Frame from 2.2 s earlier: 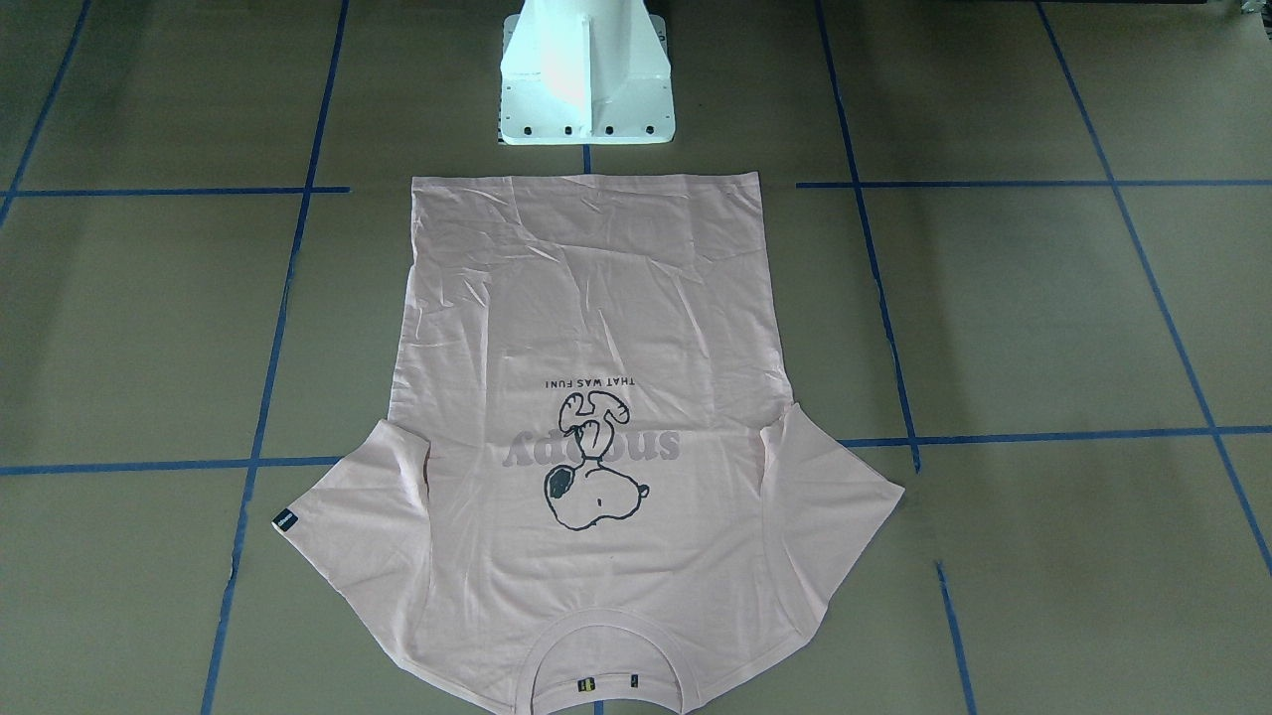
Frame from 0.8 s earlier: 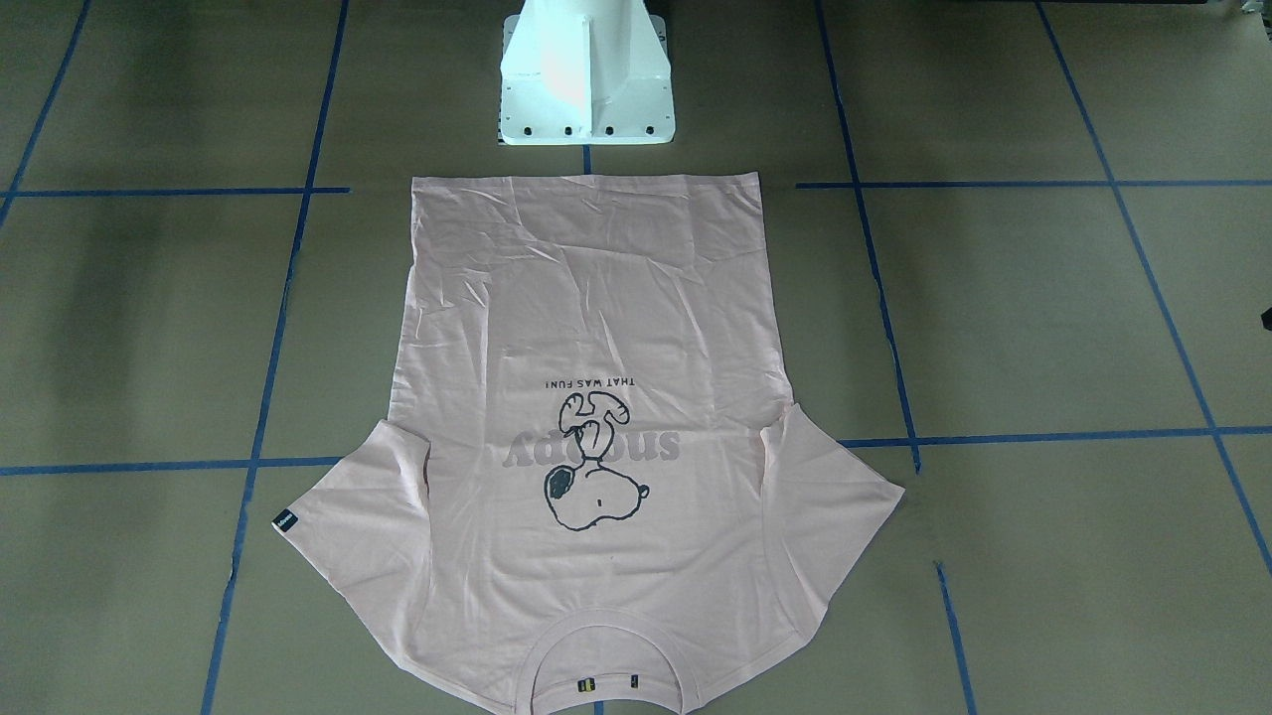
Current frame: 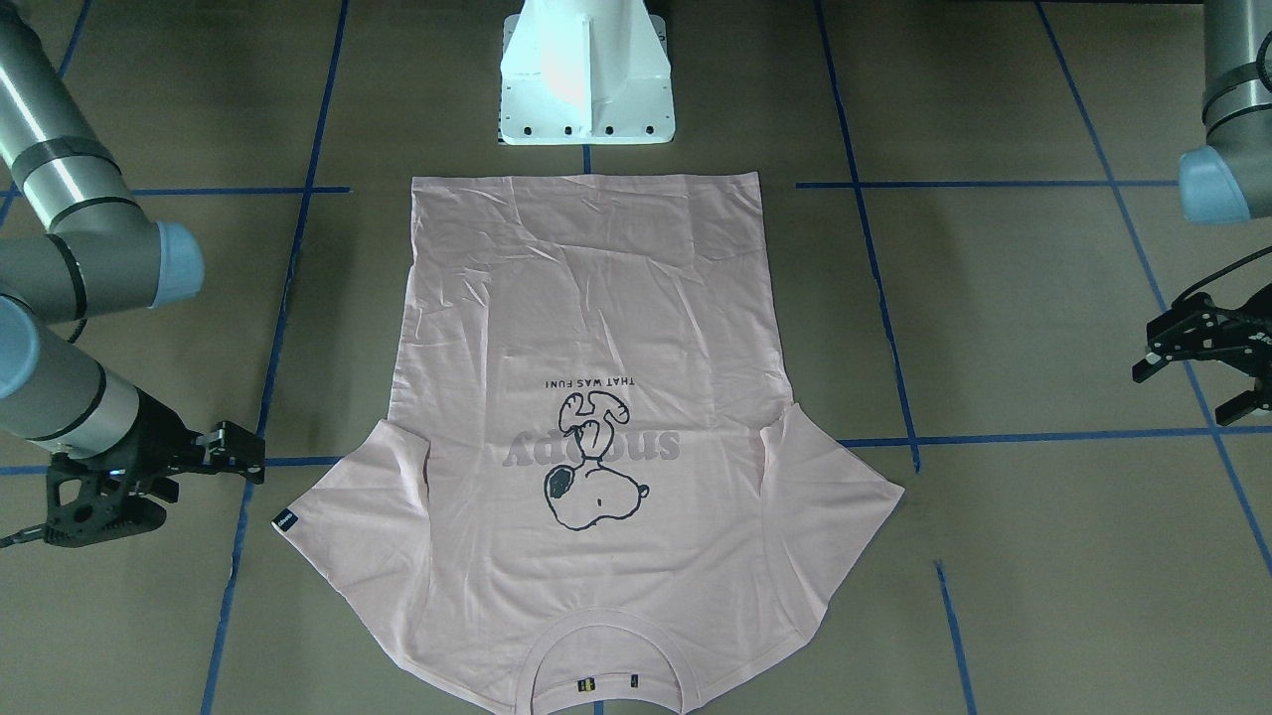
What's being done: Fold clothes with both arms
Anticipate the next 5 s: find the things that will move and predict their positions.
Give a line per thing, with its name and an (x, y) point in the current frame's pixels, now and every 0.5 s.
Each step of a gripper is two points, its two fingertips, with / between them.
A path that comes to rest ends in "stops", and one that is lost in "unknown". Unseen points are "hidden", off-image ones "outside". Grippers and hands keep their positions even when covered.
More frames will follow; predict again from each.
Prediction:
robot's right gripper: (258, 477)/(179, 495) (308, 512)/(228, 525) (316, 520)/(238, 531) (326, 511)/(251, 523) (322, 512)/(267, 520) (309, 519)/(292, 522) (323, 525)/(318, 526) (382, 519)/(380, 520) (475, 508)/(473, 508) (493, 509)/(491, 510) (507, 519)/(505, 520)

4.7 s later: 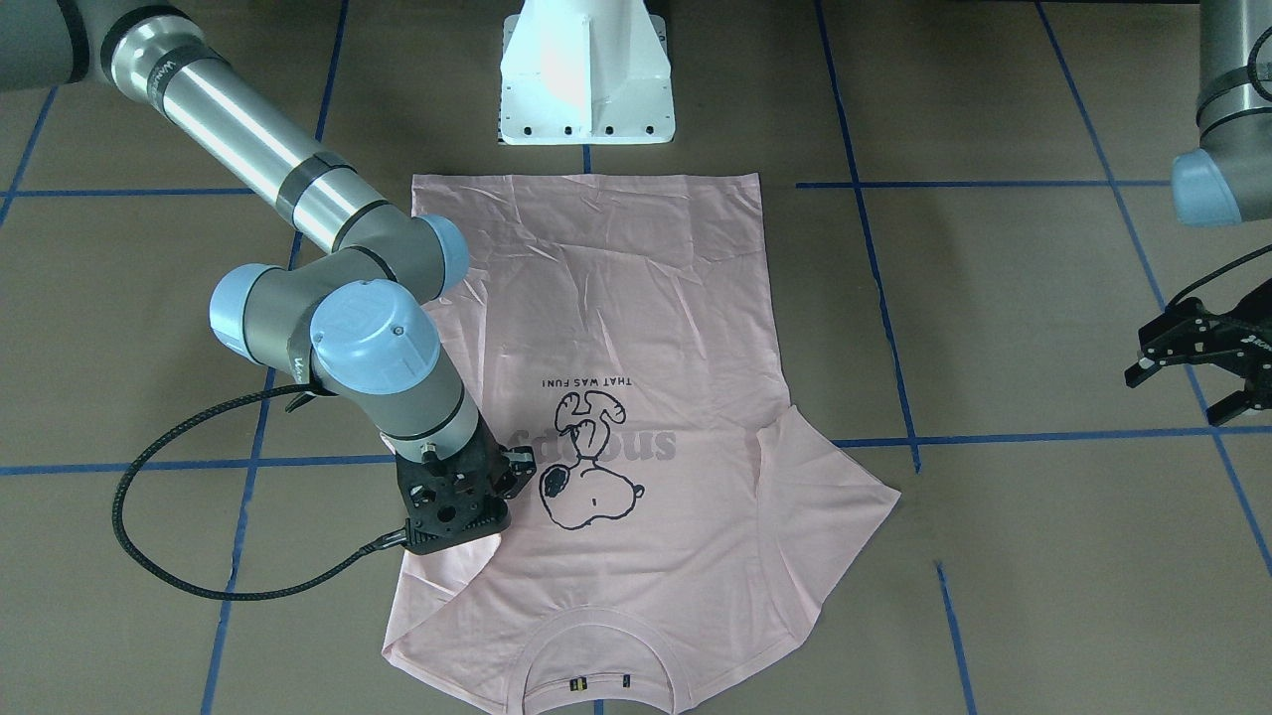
robot's left gripper: (1207, 418)/(1130, 382) (1207, 419)/(1130, 384) (1196, 427)/(1119, 393) (1065, 457)/(988, 442) (948, 464)/(877, 462) (932, 487)/(865, 488) (920, 489)/(857, 490) (912, 494)/(858, 495) (881, 498)/(880, 498) (836, 477)/(834, 477) (699, 473)/(698, 473)
robot's right gripper: (499, 513)/(498, 514) (509, 521)/(505, 522) (543, 498)/(484, 512) (478, 423)/(395, 428) (363, 395)/(277, 404) (349, 393)/(263, 403) (351, 392)/(264, 402) (350, 392)/(264, 402) (349, 392)/(262, 402) (346, 393)/(260, 402) (336, 392)/(251, 400)

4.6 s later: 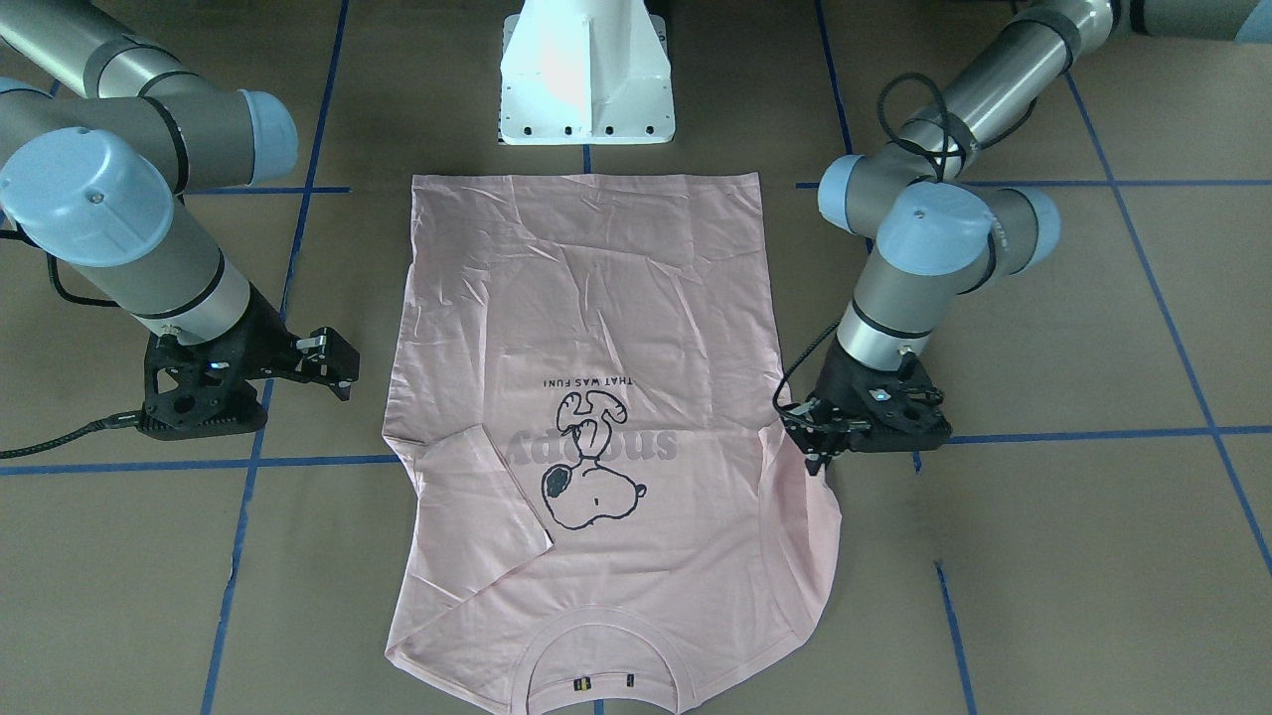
robot's left gripper: (811, 470)/(810, 470) (686, 480)/(684, 480) (675, 494)/(674, 495) (673, 498)/(667, 499) (687, 490)/(632, 496) (745, 436)/(678, 440) (809, 325)/(742, 319) (857, 264)/(790, 255) stops
robot's right gripper: (345, 393)/(259, 402) (335, 392)/(250, 400) (335, 393)/(250, 401) (338, 392)/(254, 400) (340, 391)/(256, 399) (370, 359)/(288, 364) (430, 251)/(359, 250) (465, 193)/(403, 189) (446, 191)/(387, 186) stops

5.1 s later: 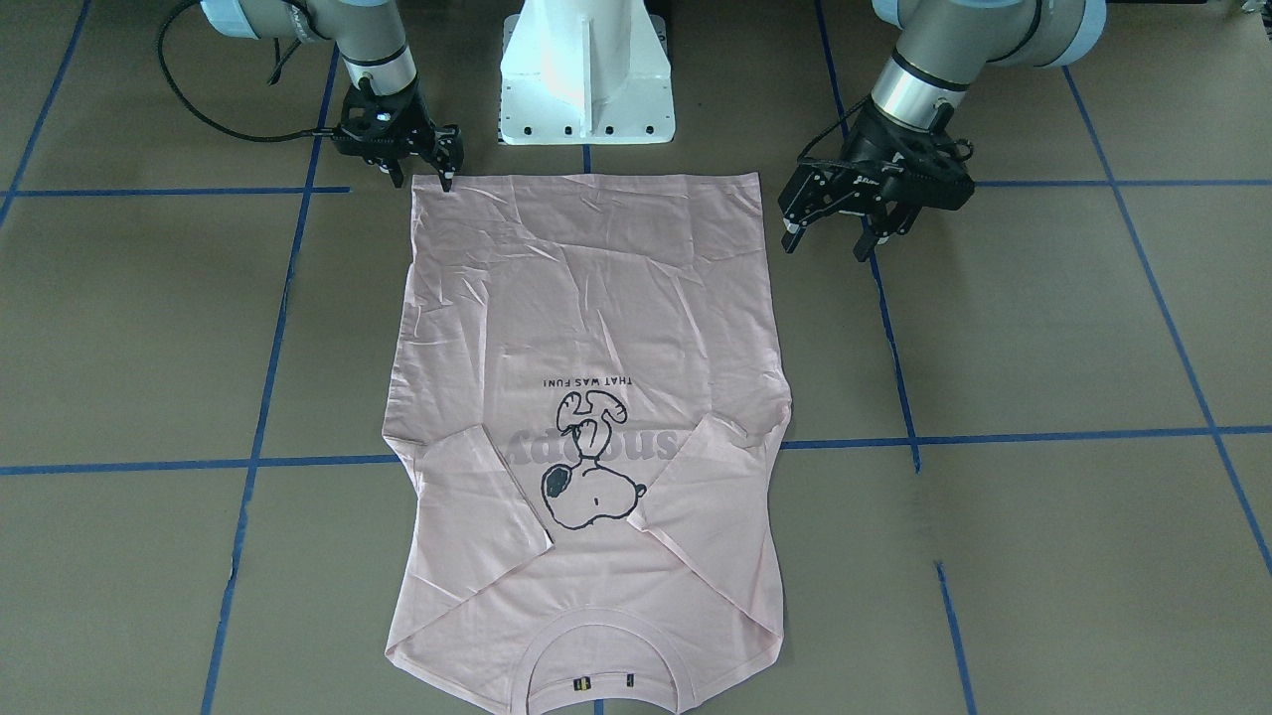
robot's left gripper: (855, 260)/(788, 251) (852, 259)/(786, 250) (851, 260)/(785, 251) (848, 261)/(782, 252) (847, 262)/(781, 253) (847, 262)/(781, 253) (847, 263)/(781, 254) (848, 264)/(781, 255) (847, 267)/(781, 258) (805, 238)/(746, 239) (763, 168)/(712, 184)
robot's right gripper: (451, 187)/(399, 183) (428, 187)/(427, 187) (440, 186)/(413, 184) (449, 185)/(390, 180) (447, 186)/(388, 180) (447, 187)/(392, 181) (437, 189)/(409, 186) (432, 188)/(416, 187) (427, 187)/(424, 187) stops

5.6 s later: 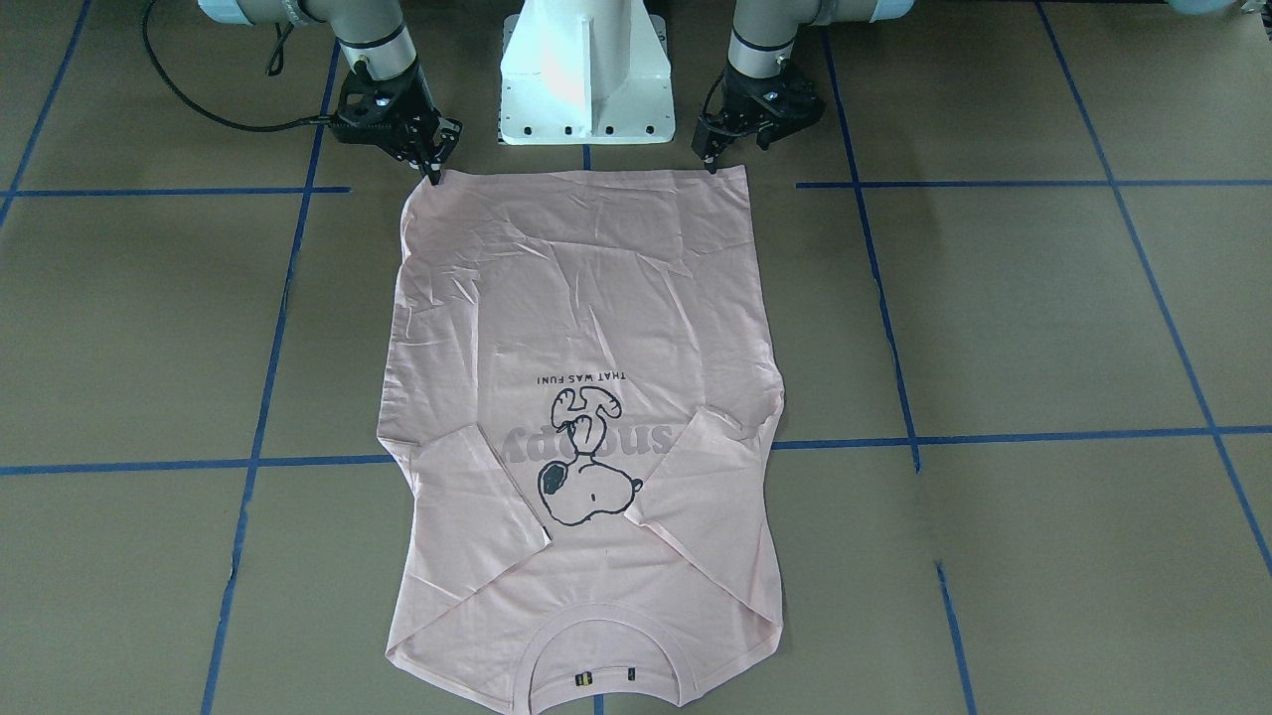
pink Snoopy T-shirt: (582, 437) (582, 437) (582, 437) (582, 437) (582, 435) (582, 434) (583, 397) (583, 347) (579, 310) (580, 347) (580, 377)
robot's left gripper: (759, 151)/(711, 172) (763, 160)/(718, 182) (763, 167)/(719, 188) (758, 169)/(719, 188) (738, 180)/(735, 181) (730, 171)/(729, 171) (725, 126)/(724, 126) (717, 48)/(716, 48) (719, 56)/(718, 56) (733, 131)/(732, 131) (764, 226)/(763, 226)
robot's right gripper: (436, 181)/(434, 181) (437, 181)/(434, 181) (436, 181)/(434, 181) (435, 182)/(432, 182) (434, 183)/(432, 183) (434, 181)/(431, 180) (436, 143)/(434, 143) (417, 56)/(414, 56) (412, 71)/(410, 71) (455, 181)/(452, 181) (409, 293)/(406, 293)

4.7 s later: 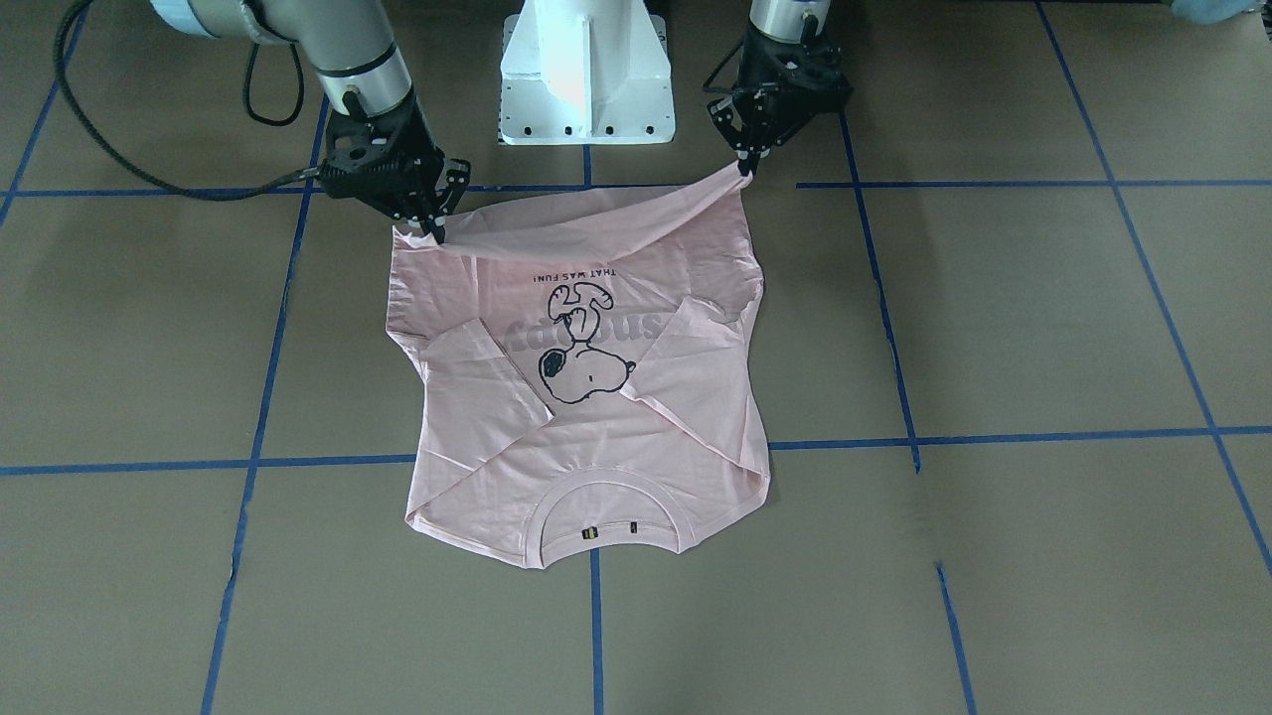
pink Snoopy T-shirt: (580, 369) (580, 384) (579, 399) (578, 413) stops
robot's left gripper: (746, 176)/(745, 176) (784, 264)/(783, 264) (801, 363)/(800, 363) (810, 407)/(809, 407) (808, 414)/(807, 414) (801, 417)/(800, 417) (798, 418)/(789, 419) (824, 417)/(764, 425) (840, 411)/(770, 421) (837, 396)/(766, 404) (833, 393)/(763, 401)
robot's right gripper: (440, 239)/(438, 239) (396, 327)/(393, 327) (407, 406)/(404, 407) (389, 479)/(386, 480) (389, 508)/(386, 508) (404, 503)/(400, 503) (424, 498)/(393, 500) (445, 456)/(370, 463) (403, 376)/(331, 383) (434, 337)/(366, 346) (431, 333)/(362, 340)

